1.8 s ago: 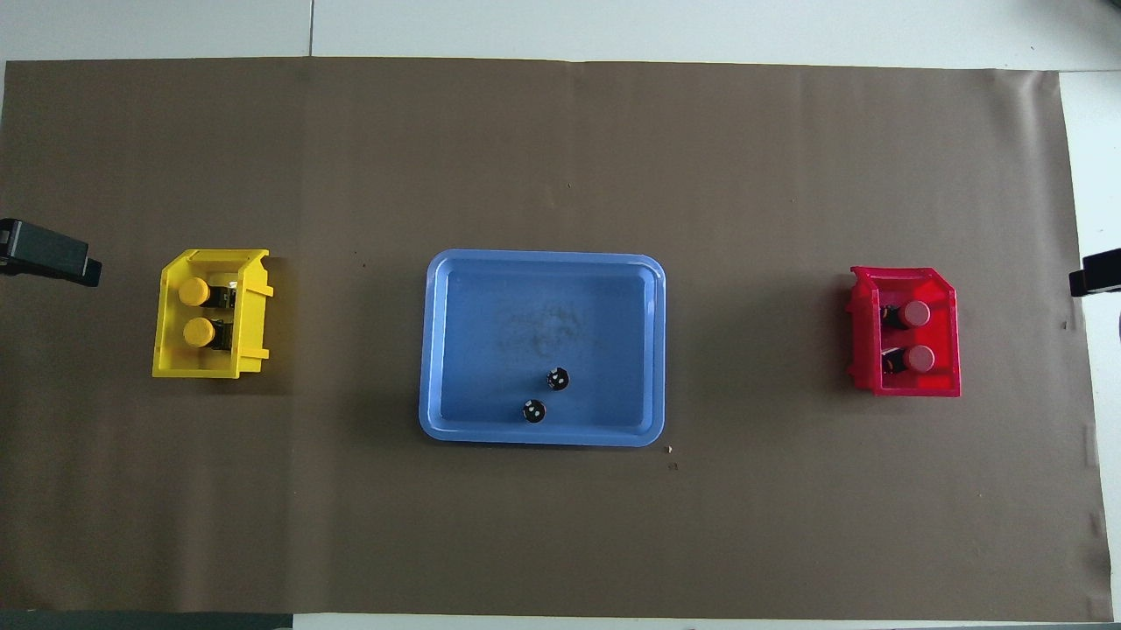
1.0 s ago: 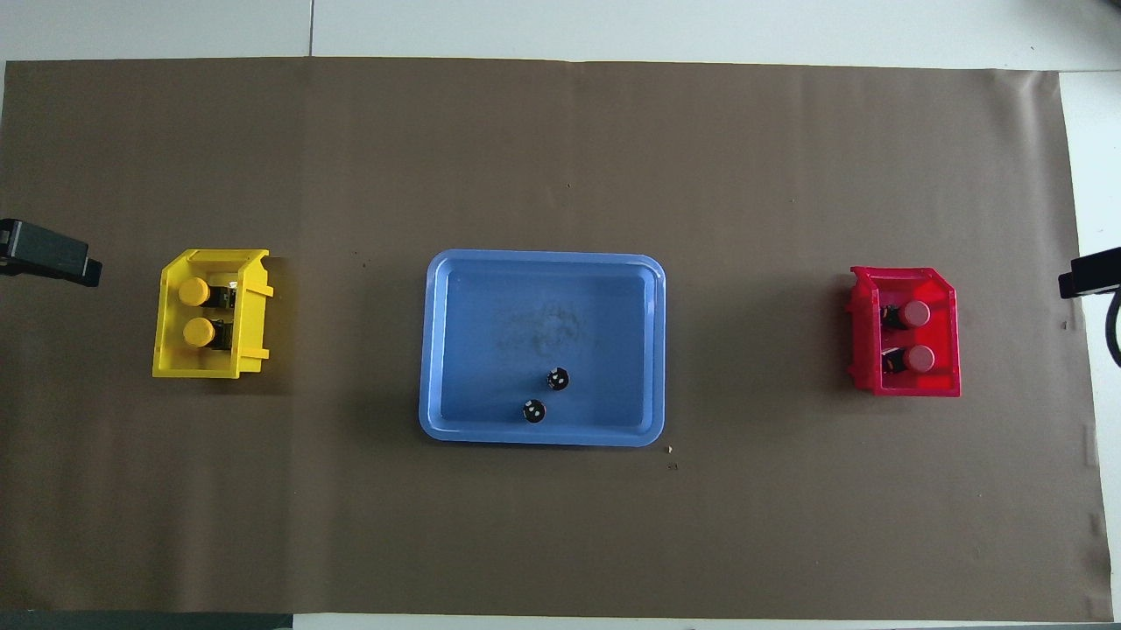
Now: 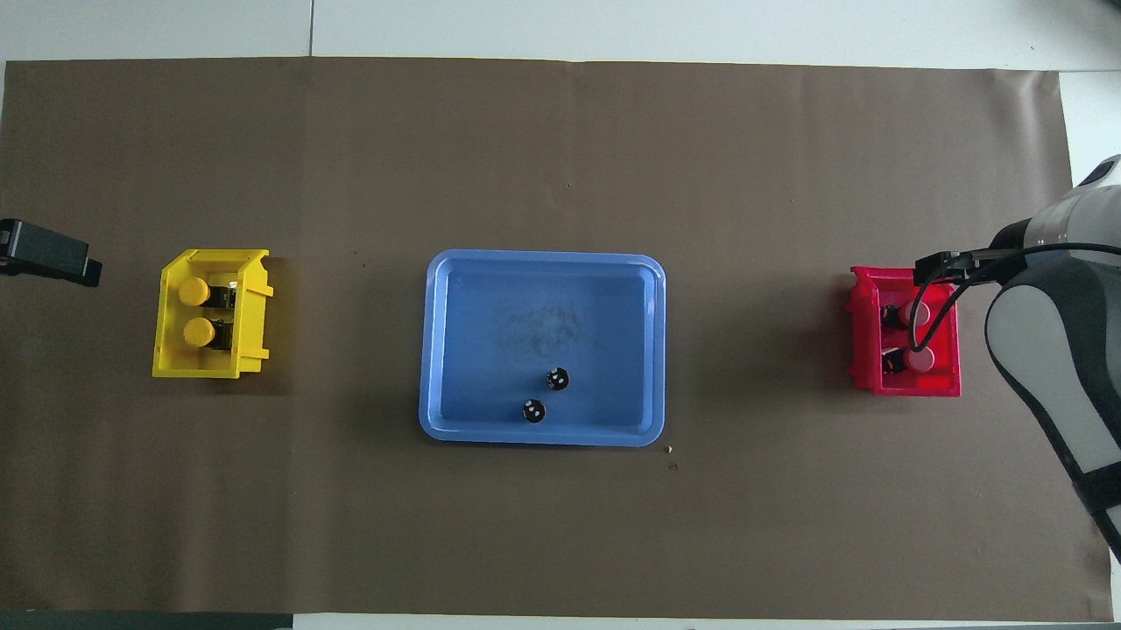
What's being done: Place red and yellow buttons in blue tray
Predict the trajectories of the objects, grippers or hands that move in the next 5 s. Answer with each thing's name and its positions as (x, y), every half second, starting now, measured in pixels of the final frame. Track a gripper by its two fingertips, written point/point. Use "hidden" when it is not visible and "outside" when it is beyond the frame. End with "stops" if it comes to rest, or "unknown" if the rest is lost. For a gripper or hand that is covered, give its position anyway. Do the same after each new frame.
red push button: (907, 315) (907, 315) (907, 315) (907, 315) (908, 306) (890, 260) (680, 257) hidden (560, 310) stops
yellow push button: (205, 294) (205, 294) (205, 294) (205, 294) (205, 294) (205, 294) (205, 294) (205, 294) (205, 294) (205, 294) (186, 274)
robot's left gripper: (85, 272)/outside (85, 272)/outside (85, 272)/outside (84, 272)/outside (87, 276)/outside (138, 290)/(57, 291) (191, 290)/(129, 292) (206, 281)/(156, 291) (213, 286)/(168, 299) (208, 289)/(180, 297) (176, 263)/(145, 271)
robot's right gripper: (972, 275)/(919, 276) (943, 292)/(898, 293) (933, 304)/(890, 304) (933, 312)/(892, 313) (928, 312)/(899, 313) (907, 260)/(873, 261) (695, 258)/(664, 252) (582, 312)/(555, 305) (608, 304)/(553, 289) (848, 249)/(771, 243) (983, 340)/(917, 345)

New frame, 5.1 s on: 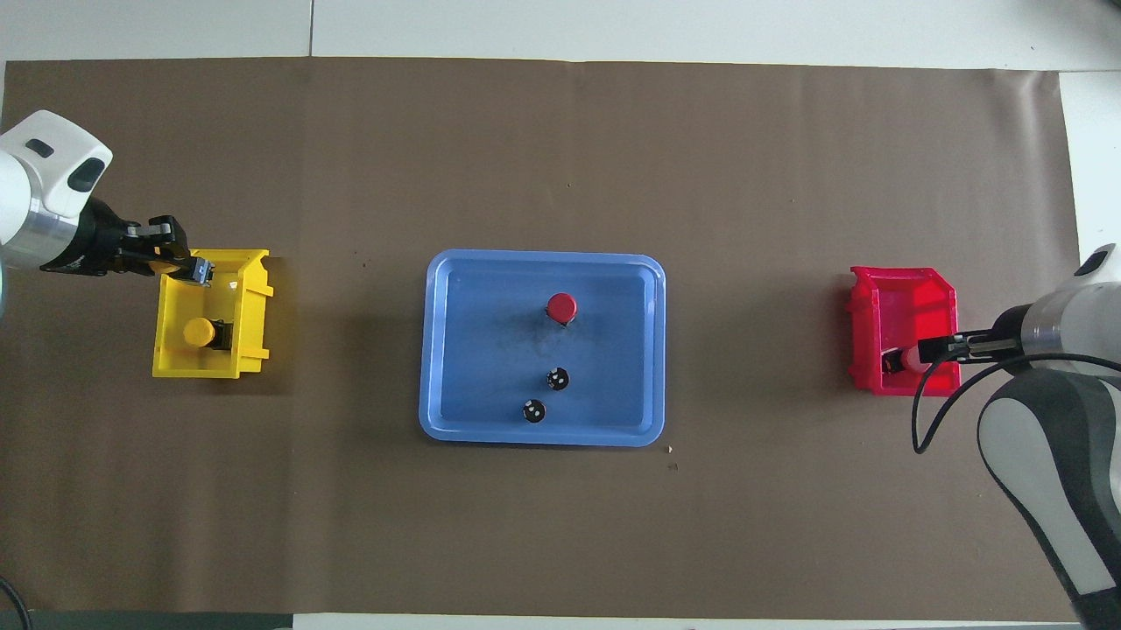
red push button: (909, 359) (909, 359) (909, 359) (909, 359) (916, 346) (885, 288) hidden hidden hidden hidden (624, 315)
yellow push button: (180, 268) (411, 286) (502, 302) (504, 311) stops
robot's left gripper: (186, 257)/(153, 264) (433, 279)/(403, 288) (504, 297)/(478, 308) (525, 294)/(477, 314) (453, 282)/(382, 294) (198, 278)/(106, 276) (120, 293)/(27, 284) (170, 307)/(101, 305) (193, 320)/(140, 326) (209, 321)/(160, 327) (213, 329)/(184, 332)
robot's right gripper: (989, 345)/(927, 349) (958, 333)/(907, 336) (941, 343)/(899, 346) (932, 354)/(893, 357) (933, 349)/(903, 351) (918, 282)/(883, 284) (679, 283)/(648, 278) (656, 297)/(628, 291) (642, 317)/(613, 312) (682, 293)/(617, 283) (918, 248)/(830, 237)

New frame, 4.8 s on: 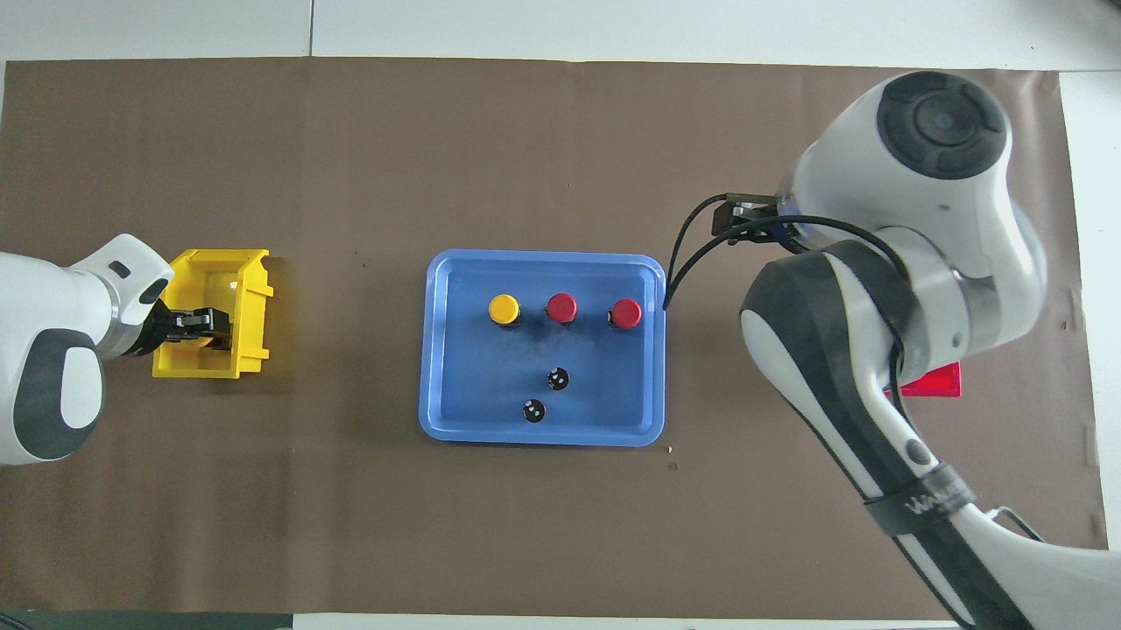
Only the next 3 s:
yellow push button: (207, 333) (233, 309) (330, 301) (429, 310) (457, 313) stops
robot's left gripper: (219, 328)/(174, 333) (179, 311)/(148, 314) (346, 286)/(316, 295) (446, 300)/(420, 310) (459, 300)/(434, 310) (470, 298)/(411, 317) (383, 288)/(306, 300)
robot's right gripper: (830, 246)/(751, 235) (1063, 280)/(958, 271) outside/(1059, 285) outside/(1051, 287) outside/(1039, 287) stops

